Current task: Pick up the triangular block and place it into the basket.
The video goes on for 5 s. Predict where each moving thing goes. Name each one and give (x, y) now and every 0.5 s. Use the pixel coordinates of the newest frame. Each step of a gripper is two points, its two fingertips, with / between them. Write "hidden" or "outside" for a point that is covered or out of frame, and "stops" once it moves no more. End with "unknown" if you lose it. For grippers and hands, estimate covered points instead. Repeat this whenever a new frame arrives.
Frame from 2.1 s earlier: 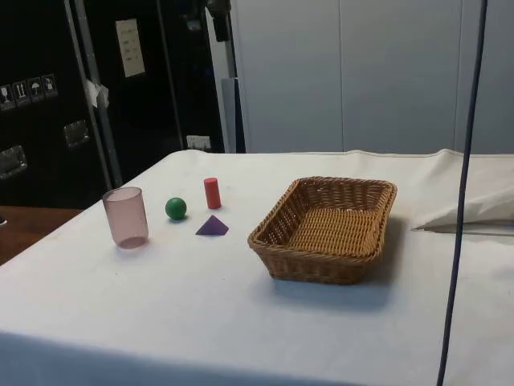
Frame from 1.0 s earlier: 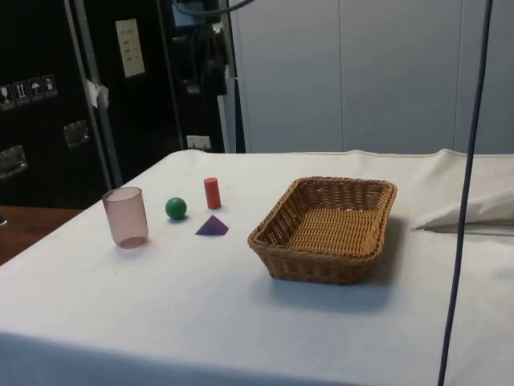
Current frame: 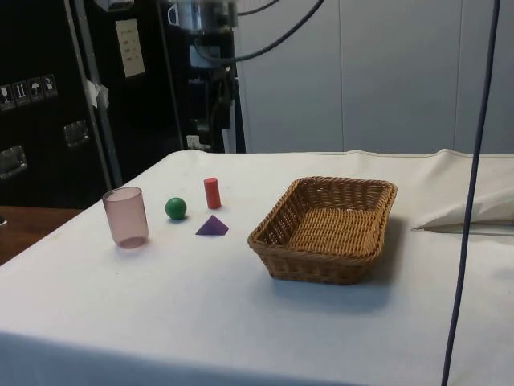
purple triangular block: (212, 227) (212, 227) (212, 227) (212, 227) (212, 227) (212, 227) (212, 227) (212, 227) (212, 227) (212, 222) (208, 200)
robot gripper: (206, 143)/(225, 128) (203, 161)/(221, 143) (204, 179)/(222, 158) (202, 193)/(220, 172) (204, 206)/(222, 183) (202, 215)/(220, 193) (199, 224)/(218, 202) (201, 229)/(219, 206) (204, 231)/(219, 212) (209, 223)/(214, 217) (205, 202)/(210, 195)

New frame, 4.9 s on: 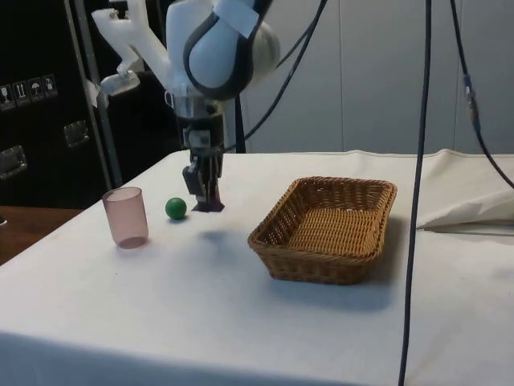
purple triangular block: (208, 204) (207, 183) (206, 161) (225, 145) (250, 137) (276, 138) (301, 152) (319, 176) (326, 198) (334, 211) (341, 215)
robot gripper: (205, 206)/(210, 199) (204, 184)/(209, 178) (202, 162)/(208, 157) (222, 146)/(226, 142) (248, 139)/(252, 134) (275, 140)/(278, 135) (301, 153)/(303, 148) (319, 178)/(320, 172) (326, 200)/(327, 194) (335, 215)/(336, 207) (337, 222)/(341, 201)

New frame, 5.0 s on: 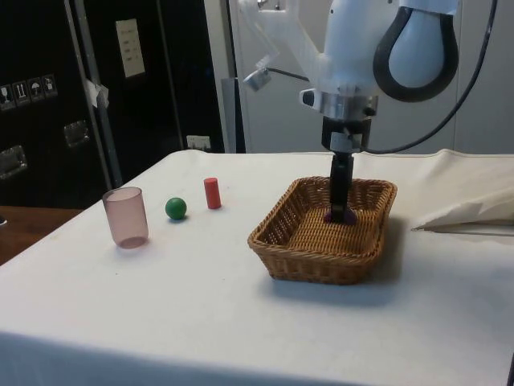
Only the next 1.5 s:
robot gripper: (337, 222)/(341, 201) (327, 207)/(332, 187) (298, 182)/(307, 164) (281, 167)/(292, 150)

